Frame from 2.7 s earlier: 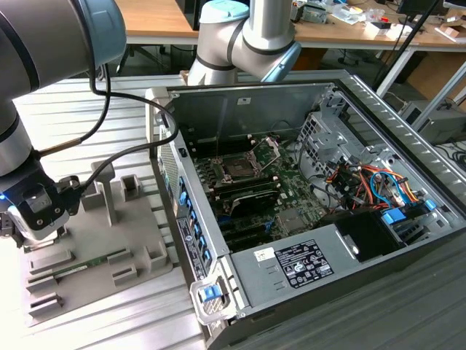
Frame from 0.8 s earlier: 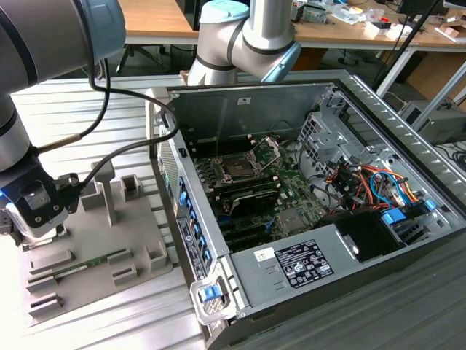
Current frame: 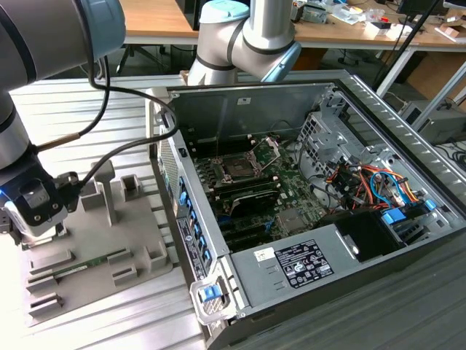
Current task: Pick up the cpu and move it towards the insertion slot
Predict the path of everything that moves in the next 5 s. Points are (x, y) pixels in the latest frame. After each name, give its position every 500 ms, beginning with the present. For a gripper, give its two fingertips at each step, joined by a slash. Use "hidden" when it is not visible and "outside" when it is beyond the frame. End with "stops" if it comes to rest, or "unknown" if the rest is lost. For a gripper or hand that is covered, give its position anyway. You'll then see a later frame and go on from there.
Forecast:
cpu chip: (38, 237) (37, 237) (37, 236) (37, 235) (36, 234) (36, 234) (35, 233) (34, 232) stops
gripper: (56, 225)/(21, 236) (56, 225)/(20, 235) (56, 224)/(20, 235) (55, 224)/(19, 234) (55, 223)/(19, 234) (54, 222)/(18, 232) (54, 221)/(17, 232) (53, 220)/(16, 230) stops

